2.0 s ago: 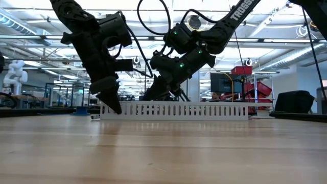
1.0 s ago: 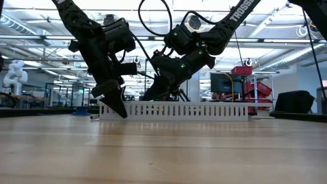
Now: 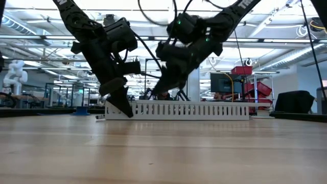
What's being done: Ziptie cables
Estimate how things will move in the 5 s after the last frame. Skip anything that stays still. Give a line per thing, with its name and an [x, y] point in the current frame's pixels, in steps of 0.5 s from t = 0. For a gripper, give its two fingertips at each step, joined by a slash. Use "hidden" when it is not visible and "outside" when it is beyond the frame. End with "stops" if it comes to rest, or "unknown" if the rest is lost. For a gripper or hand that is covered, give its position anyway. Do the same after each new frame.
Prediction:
gray slotted cable duct: [177, 110] [177, 110] [176, 111] [175, 111] [176, 111] [183, 111] [190, 111] stops
gray duct cover: [203, 103] [203, 103] [201, 103] [196, 103] [196, 103] [203, 103] [208, 103] [207, 103] [204, 103] [200, 103] [199, 103]
bundle of colored wires: [178, 117] [178, 117] [177, 117] [176, 117] [177, 117] [183, 117] [189, 117] stops
robot's left gripper: [129, 118]/[129, 122] [129, 118]/[129, 122] [130, 118]/[129, 122] [129, 118]/[129, 122] [124, 113]/[122, 118] [114, 113]/[111, 120] [121, 114]/[120, 119] [123, 114]/[124, 117] [123, 114]/[123, 118] [124, 113]/[125, 117] [131, 105]/[131, 108]
robot's right gripper: [152, 92]/[152, 92] [140, 106]/[140, 106] [158, 95]/[158, 95] [144, 108]/[144, 108] [144, 109]/[144, 109] [145, 109]/[145, 109] [139, 104]/[139, 104] [143, 79]/[143, 79] [152, 103]/[152, 103] [142, 109]/[142, 109] [141, 110]/[141, 110]

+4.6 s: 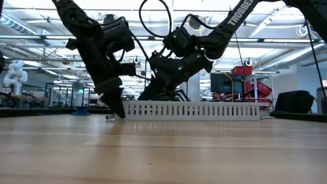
gray slotted cable duct: [187, 111] [187, 111] [188, 111] [188, 111] [190, 111] [192, 111] [193, 111] [193, 111] [194, 111] [193, 111] [191, 111]
gray duct cover: [199, 103] [199, 103] [200, 103] [199, 103] [198, 103] [196, 103] [196, 103] [196, 103] [197, 103] [194, 103] [192, 103]
robot's left gripper: [124, 113]/[125, 116] [127, 107]/[127, 110] [119, 113]/[117, 118] [121, 118]/[120, 122] [126, 116]/[126, 120] [125, 117]/[125, 120] [125, 117]/[125, 121] [127, 111]/[125, 117] [127, 114]/[126, 119] stops
robot's right gripper: [142, 110]/[142, 110] [142, 110]/[142, 110] [144, 112]/[144, 112] [132, 113]/[132, 113] [146, 84]/[146, 84] [149, 107]/[149, 107] [148, 108]/[148, 108] [149, 109]/[149, 109] [146, 108]/[146, 108] [139, 102]/[139, 102] [156, 97]/[156, 97]

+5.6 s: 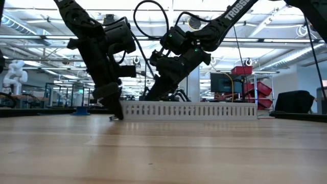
robot's left gripper: [123, 113]/[123, 118] [117, 111]/[115, 117] [118, 108]/[117, 111] [118, 115]/[118, 117] [120, 106]/[119, 105] [117, 113]/[115, 110] [121, 114]/[121, 112] [121, 118]/[123, 117] stops
robot's right gripper: [149, 109]/[149, 109] [149, 109]/[149, 109] [152, 111]/[152, 111] [153, 111]/[153, 111] [153, 110]/[153, 110] [153, 110]/[153, 110] [153, 110]/[153, 110] [152, 110]/[152, 110] [144, 104]/[144, 104] [149, 86]/[149, 86] [147, 104]/[147, 104]

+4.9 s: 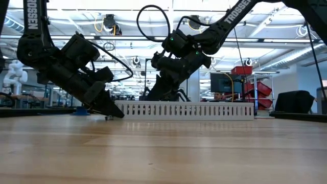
gray slotted cable duct: [184, 110] [184, 110] [184, 110] [180, 110] [179, 102] [179, 107] [179, 111] stops
gray duct cover: [184, 103] [184, 103] [184, 103] [180, 103] [180, 94] [180, 99] [179, 102] stops
bundle of colored wires: [186, 117] [186, 117] [185, 117] [182, 117] [180, 108] [180, 113] [181, 117] stops
robot's left gripper: [121, 120]/[123, 120] [120, 120]/[123, 120] [121, 120]/[123, 120] [121, 120]/[123, 120] [122, 104]/[121, 97] [102, 115]/[101, 112] [114, 73]/[110, 60] [113, 12]/outside [96, 34]/[88, 20] [95, 47]/[87, 35] [93, 64]/[85, 54]
robot's right gripper: [147, 105]/[147, 105] [143, 100]/[143, 100] [156, 96]/[156, 96] [153, 98]/[153, 98] [174, 47]/[174, 48] [197, 77]/[200, 76] [210, 104]/[213, 104] outside [255, 16]/[251, 23] [250, 43]/[246, 48] [258, 51]/[250, 56]

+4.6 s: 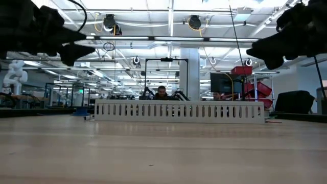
robot's left gripper: [95, 49]/[86, 37] [93, 62]/[85, 51] [89, 39]/[79, 29] [90, 52]/[82, 42] [92, 63]/[85, 60] stops
robot's right gripper: [251, 45]/[246, 51] [258, 40]/[250, 45] [271, 7]/[262, 14] [264, 42]/[256, 49] [264, 42]/[256, 49] [271, 36]/[262, 45] stops

